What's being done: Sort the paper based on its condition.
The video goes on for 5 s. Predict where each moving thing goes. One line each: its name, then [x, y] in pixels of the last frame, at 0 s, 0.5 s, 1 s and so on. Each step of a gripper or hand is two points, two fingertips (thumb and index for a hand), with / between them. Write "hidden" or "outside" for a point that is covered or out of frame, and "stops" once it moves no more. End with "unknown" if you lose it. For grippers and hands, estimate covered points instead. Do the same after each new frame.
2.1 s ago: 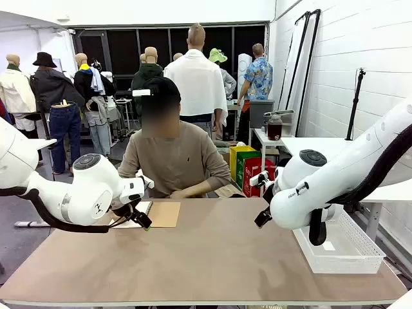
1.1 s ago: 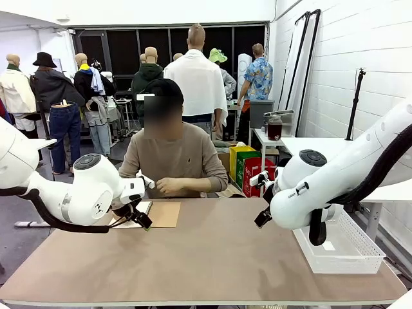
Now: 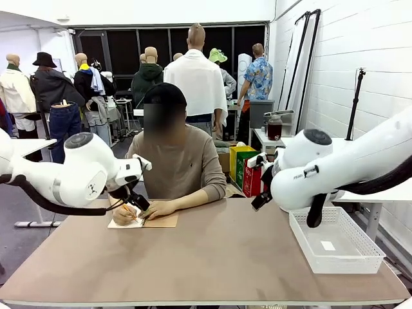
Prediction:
orange pencil: [127, 211] [126, 208] [125, 207] [124, 207] [123, 207] [121, 207] stops
hand on the left: [135, 215]/[133, 220] [135, 216]/[134, 220] [134, 216]/[133, 220] [133, 216]/[132, 220] [132, 216]/[130, 220] [130, 216]/[128, 220] [130, 216]/[127, 220] [129, 216]/[126, 221] stops
robot's left gripper: [146, 203]/[128, 191] [142, 188]/[124, 176] [140, 181]/[121, 169] [140, 182]/[121, 170] [141, 183]/[122, 173] stops
robot's right gripper: [273, 189]/[255, 201] [277, 170]/[259, 182] [276, 166]/[259, 178] [270, 158]/[255, 170] stops

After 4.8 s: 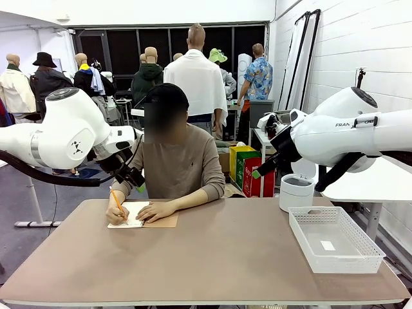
orange pencil: [118, 206] [117, 206] [116, 206] [114, 206] [112, 206] [110, 205] [108, 206] [109, 206] [107, 206] stops
hand on the left: [127, 216]/[125, 220] [126, 216]/[122, 221] [124, 216]/[122, 220] [123, 216]/[120, 220] [121, 216]/[118, 220] [119, 216]/[116, 220] [117, 216]/[115, 220] [118, 216]/[116, 221] [116, 216]/[113, 220] [113, 216]/[110, 220] [112, 216]/[109, 219]

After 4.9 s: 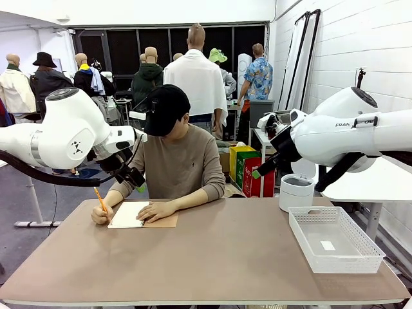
white notebook sheet: [130, 214] [130, 214] [130, 214] [130, 214] [130, 214] [131, 212] [131, 210] [131, 205] [131, 201] [134, 197] [139, 194]
orange pencil: [103, 205] [106, 205] [120, 207] [159, 211] [189, 215] stops
hand on the left: [112, 216]/[108, 220] [114, 215]/[110, 219] [119, 209]/[115, 213] [130, 216]/[126, 221] [139, 221]/[136, 225] [143, 219]/[138, 225] [145, 215]/[140, 223] [145, 209]/[139, 217] [145, 203]/[138, 212] [147, 199]/[141, 208] [150, 197]/[149, 205]
hand on the right: [145, 207]/[136, 218] [145, 207]/[136, 218] [148, 198]/[142, 214] [169, 207]/[169, 214] [186, 214]/[191, 215] [166, 212]/[167, 220] [150, 211]/[148, 224] stops

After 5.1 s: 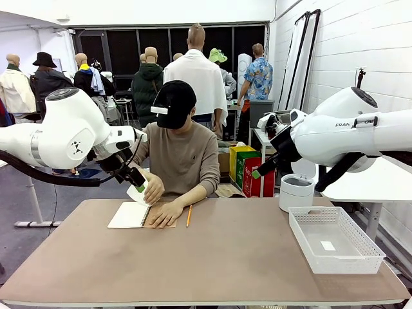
white notebook sheet: [140, 194] [152, 188] [158, 196] [156, 199] [160, 186] [165, 174] [183, 176] [211, 178] [225, 180] [227, 183] [224, 185]
hand on the left: [151, 196]/[150, 205] [158, 188]/[163, 189] [158, 194]/[161, 197] [161, 193]/[161, 199] [156, 176]/[159, 190] [155, 173]/[160, 181] [157, 186]/[158, 192] [158, 189]/[158, 195] stops
hand on the right: [153, 212]/[149, 224] [156, 208]/[153, 219] [171, 189]/[172, 199] [172, 194]/[171, 199] [176, 191]/[172, 196] [178, 182]/[175, 187] [194, 179]/[188, 184] [211, 178]/[205, 184] [219, 179]/[213, 185] [221, 182]/[216, 188] [222, 183]/[216, 190]
robot's right gripper: [270, 158]/[255, 170] [270, 158]/[255, 170] [270, 158]/[255, 170] [270, 158]/[255, 170] [270, 158]/[255, 170] [270, 158]/[255, 170] [270, 158]/[255, 170] [270, 158]/[255, 170] [270, 158]/[255, 170] [276, 162]/[259, 167] [281, 173]/[262, 164]

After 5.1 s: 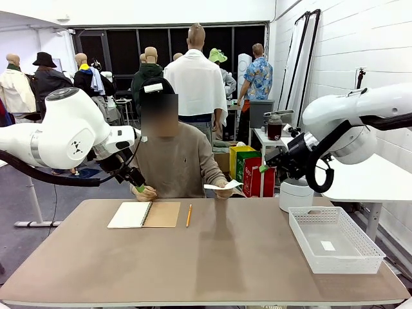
white notebook sheet: [223, 185] [224, 185] [227, 183] [227, 183] [227, 183] [226, 184] [226, 184] [226, 185] [227, 185] [241, 182] [278, 192]
orange pencil: [189, 216] [189, 216] [189, 216] [189, 216] [189, 216] [189, 216] [189, 216] [189, 216] [189, 216] [188, 214] [179, 205]
hand on the right: [221, 183]/[216, 190] [222, 183]/[216, 190] [223, 182]/[217, 188] [223, 182]/[217, 187] [223, 182]/[217, 187] [223, 182]/[216, 188] [223, 183]/[216, 189] [223, 184]/[216, 190] [220, 186]/[215, 194] [205, 190]/[204, 203] [175, 198]/[178, 206]
robot's right gripper: [281, 175]/[262, 165] [282, 176]/[263, 166] [275, 178]/[257, 164] [262, 183]/[248, 165] [251, 185]/[239, 164] [246, 188]/[235, 167] [240, 185]/[233, 171] [236, 180]/[235, 178] [235, 177]/[234, 177] [247, 162]/[247, 161] [290, 178]/[290, 178]

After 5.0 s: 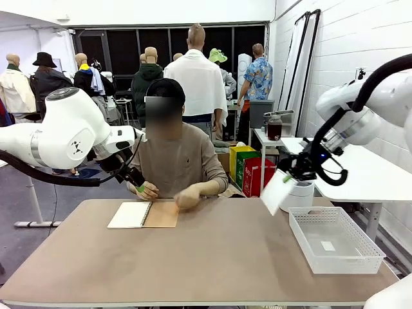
white notebook sheet: [278, 192] [294, 199] [302, 203] [308, 217] [317, 224] [324, 234] [325, 238] [326, 242] [327, 246] stops
orange pencil: [179, 205] [146, 201] [123, 206] [125, 208] [124, 207] [123, 208] [121, 208] [121, 208] stops
hand on the left: [158, 190]/[157, 196] [146, 203]/[144, 207] [134, 214]/[133, 218] [136, 216]/[135, 220] [135, 216]/[134, 220] [134, 216]/[132, 220] [132, 216]/[130, 220] [131, 216]/[130, 220] [130, 216]/[129, 220] stops
hand on the right: [175, 198]/[178, 206] [155, 200]/[154, 207] [143, 206]/[136, 218] [144, 207]/[135, 218] stops
robot's right gripper: [290, 178]/[290, 178] [309, 188]/[309, 188] [310, 190]/[310, 189] [324, 208]/[323, 208] [336, 219]/[336, 219] [339, 226]/[339, 226] [349, 233]/[338, 229] [361, 229]/[334, 223] [365, 223]/[334, 217] [365, 224]/[334, 218] [350, 201]/[321, 198]

